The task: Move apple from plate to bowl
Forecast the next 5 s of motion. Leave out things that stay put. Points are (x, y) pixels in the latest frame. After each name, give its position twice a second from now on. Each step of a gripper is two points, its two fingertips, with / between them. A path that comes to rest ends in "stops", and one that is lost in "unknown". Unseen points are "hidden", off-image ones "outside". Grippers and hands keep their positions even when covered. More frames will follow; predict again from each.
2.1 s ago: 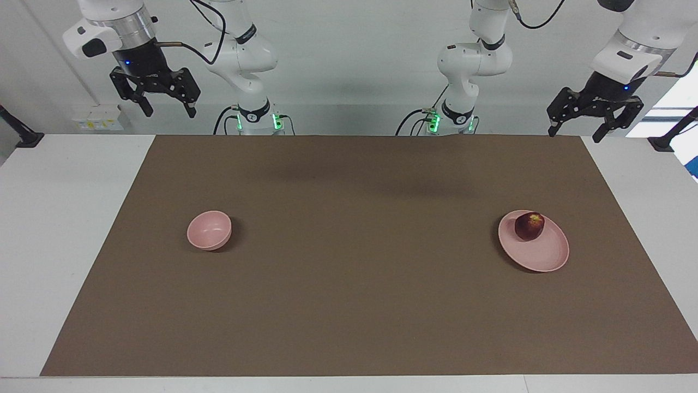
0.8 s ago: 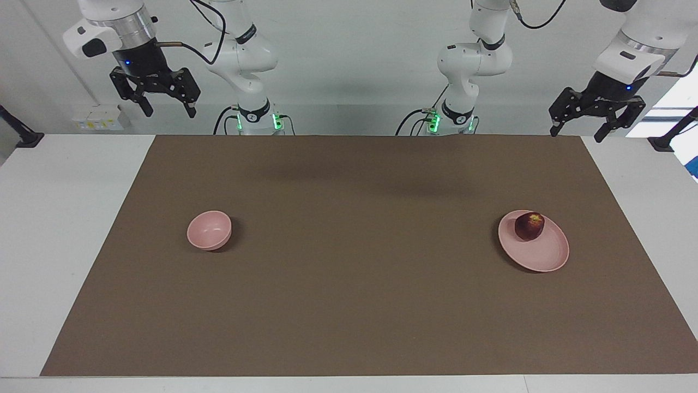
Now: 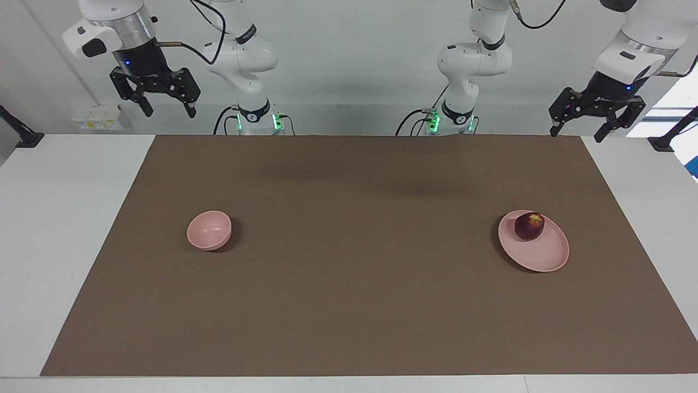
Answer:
robot's left gripper: (555, 134)/(596, 139) (555, 134)/(596, 139) (555, 134)/(596, 139) (551, 130)/(591, 136) (552, 127)/(591, 132) (557, 138)/(596, 143) (546, 181)/(582, 185) (531, 211)/(564, 215) (519, 225)/(550, 229) (523, 226)/(544, 229) (526, 231)/(550, 235)
robot's right gripper: (151, 113)/(191, 115) (151, 113)/(191, 115) (151, 113)/(191, 115) (151, 113)/(191, 115) (151, 113)/(191, 115) (151, 113)/(191, 115) (151, 113)/(191, 115) (151, 113)/(191, 115) (150, 111)/(190, 113) (142, 97)/(181, 99) (164, 129)/(202, 131)

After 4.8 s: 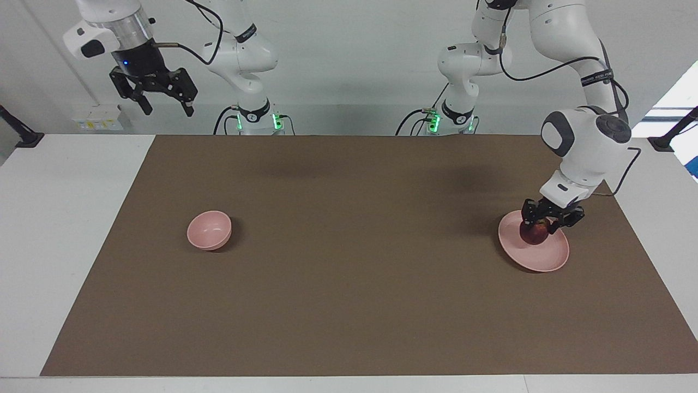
dark red apple: (534, 230) (517, 232) (450, 224) (395, 206) (369, 199) (347, 194) (343, 189) (339, 183) (338, 182) (325, 177) (281, 183)
robot's left gripper: (527, 229)/(549, 232) (503, 229)/(526, 235) (445, 220)/(463, 229) (392, 200)/(407, 211) (354, 189)/(368, 202) (346, 186)/(361, 199) (339, 180)/(354, 194) (335, 178)/(350, 192) (330, 174)/(345, 189) (336, 173)/(358, 194) (363, 191)/(388, 211)
robot's right gripper: (148, 108)/(187, 110) (187, 151)/(222, 153) (238, 172)/(263, 181) (280, 185)/(289, 204) (310, 185)/(310, 210) (325, 181)/(325, 208) (334, 178)/(336, 204) (338, 177)/(341, 202) (334, 176)/(338, 197) (305, 174)/(310, 192) (248, 184)/(264, 196)

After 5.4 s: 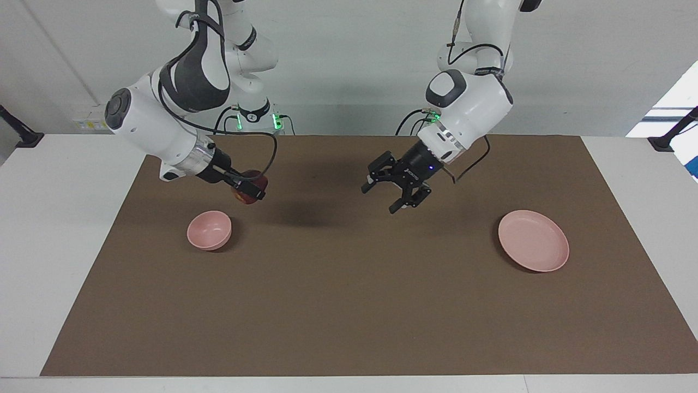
dark red apple: (250, 187) (199, 218) (202, 224) (203, 228) (204, 231) (205, 233) stops
robot's left gripper: (404, 208)/(434, 223) (461, 216)/(496, 225) (510, 184)/(548, 191) (537, 136)/(577, 142) (542, 123)/(582, 127) (548, 123)/(588, 126) stops
robot's right gripper: (215, 192)/(236, 199) (191, 217)/(214, 221) (194, 222)/(218, 225) (196, 228)/(220, 232) (198, 231)/(221, 234) (198, 231)/(221, 234) (199, 231)/(222, 235) (198, 231)/(222, 235) (196, 231)/(223, 234) (188, 224)/(217, 228) (170, 192)/(203, 196)

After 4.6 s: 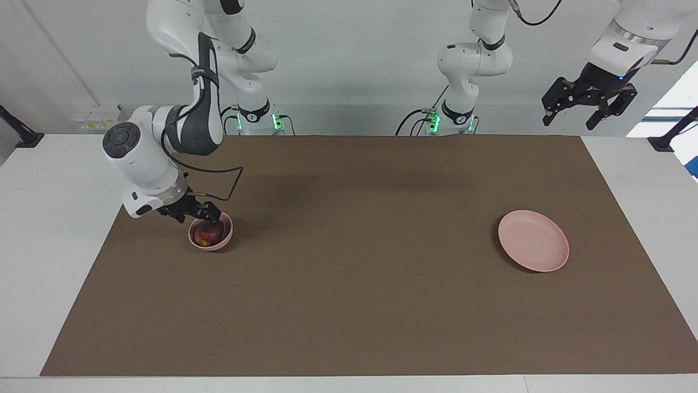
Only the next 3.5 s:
robot's right gripper: (183, 219)/(213, 222) (166, 184)/(199, 187) (151, 144)/(188, 148) (144, 119)/(181, 123) stops

